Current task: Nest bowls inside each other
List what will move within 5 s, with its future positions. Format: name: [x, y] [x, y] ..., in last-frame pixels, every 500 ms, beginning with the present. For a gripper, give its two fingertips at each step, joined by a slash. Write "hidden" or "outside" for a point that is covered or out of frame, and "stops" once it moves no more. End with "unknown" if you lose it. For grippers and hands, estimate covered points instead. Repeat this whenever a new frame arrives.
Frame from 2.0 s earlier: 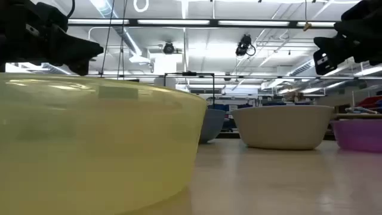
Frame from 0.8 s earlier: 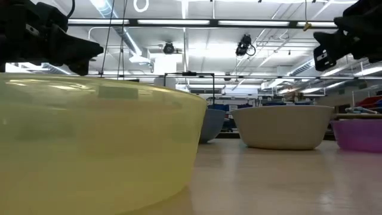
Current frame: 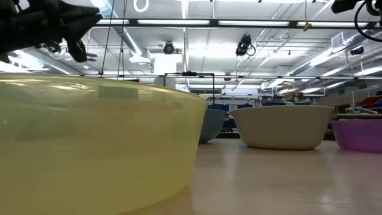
robot's left gripper: [101, 14]/[99, 8] [100, 10]/[97, 5] [107, 10]/[105, 5] outside [149, 25]/[150, 20] [108, 59]/[110, 57] [73, 68]/[74, 65] [28, 73]/[27, 69] [26, 82]/[25, 79] [13, 83]/[11, 81] outside
robot's right gripper: outside outside outside outside [266, 23]/[267, 28] [267, 34]/[270, 38] [266, 51]/[268, 53] [266, 55]/[268, 57] [269, 72]/[271, 74] stops

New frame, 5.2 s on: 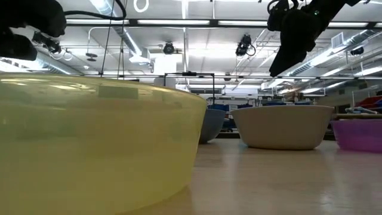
robot's left gripper: outside outside outside outside outside outside outside outside [3, 128]/outside [19, 126]/[15, 123] [34, 105]/[31, 98]
robot's right gripper: [270, 72]/[271, 76] [269, 72]/[269, 75] [268, 72]/[269, 75] [268, 72]/[269, 75] [266, 70]/[267, 73] [264, 68]/[264, 72] [258, 63]/[259, 67] [245, 39]/[243, 49] [197, 55]/[196, 64] [189, 35]/[191, 40] [220, 60]/[218, 63]

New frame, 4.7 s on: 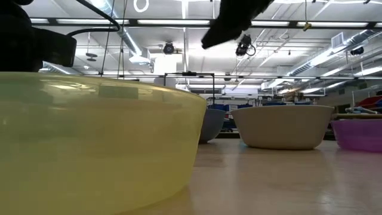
orange bowl: [127, 131] [127, 131] [127, 131] [127, 131] [127, 131] [127, 131] [127, 87] [116, 31] [93, 11] [64, 10] [32, 44]
robot's left gripper: [28, 125]/[25, 122] [34, 95]/[31, 88] [107, 8]/outside outside outside outside outside outside outside outside outside
robot's right gripper: [203, 44]/[203, 48] [220, 60]/[219, 63] [192, 21]/[193, 33] [187, 77]/[181, 79] [190, 72]/[176, 66] [156, 116]/[147, 107] [149, 116]/[148, 116] outside outside outside outside

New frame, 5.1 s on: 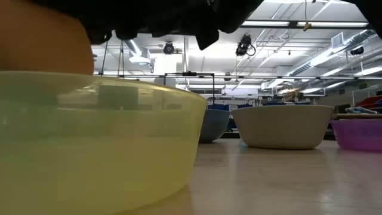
orange bowl: [25, 53] [33, 82] [42, 122] stops
blue-gray bowl: [202, 125] [202, 125] [202, 125] [202, 125] [202, 125] [202, 125] [202, 125] [202, 125] [202, 125] [193, 113] [153, 60]
robot's left gripper: outside outside outside outside [122, 4]/outside [162, 26]/[166, 25] [168, 43]/[170, 43] [179, 85]/[174, 86] [185, 112]/[181, 114] [192, 115]/[191, 115] [129, 58]/[129, 58]
robot's right gripper: outside [7, 22]/[9, 27] [114, 8]/[113, 13] [234, 38]/[231, 43] [272, 40]/[269, 44] [279, 10]/[277, 14] [297, 60]/[293, 64] [293, 45]/[291, 49] [297, 32]/[295, 36] [297, 33]/[295, 37] [301, 37]/[298, 41]

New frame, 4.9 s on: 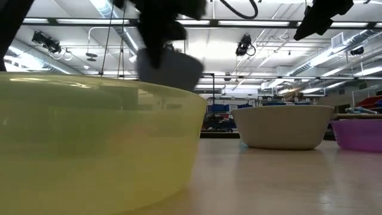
blue-gray bowl: [169, 72] [87, 14] [71, 30] [55, 46] [39, 62] [35, 72] [35, 72] [35, 72] [35, 72] [38, 61] [64, 48]
robot's left gripper: [151, 65]/[151, 65] outside [29, 1]/[29, 1] [7, 46]/[7, 46] [20, 45]/[7, 38] [21, 43]/[6, 35] [22, 44]/[7, 35] [23, 44]/[8, 36] [21, 44]/[6, 35] [21, 43]/[9, 37] [67, 12]/[66, 12]
robot's right gripper: [299, 34]/[296, 38] [300, 44]/[298, 48] [289, 35]/[287, 39] stops

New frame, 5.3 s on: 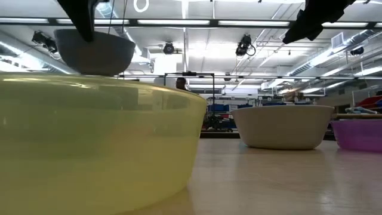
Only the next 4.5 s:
blue-gray bowl: [94, 53] [79, 91] [74, 121] [73, 127] stops
beige bowl: [282, 127] [282, 127] [282, 127] [282, 127] [282, 127] [282, 127] [282, 127] [282, 127] [208, 83] [133, 40]
robot's left gripper: [91, 41]/[90, 41] [84, 71]/[84, 71] [74, 100]/[74, 100] [75, 100]/[75, 99] [72, 99]/[72, 96] [128, 9]/[129, 0] outside outside outside outside
robot's right gripper: [287, 37]/[284, 41] [287, 37]/[285, 41] [287, 37]/[284, 41] [287, 37]/[284, 41] [287, 37]/[284, 41] [299, 50]/[296, 58] [270, 103]/[267, 108] [282, 130]/[276, 133] [274, 110]/[273, 110] outside

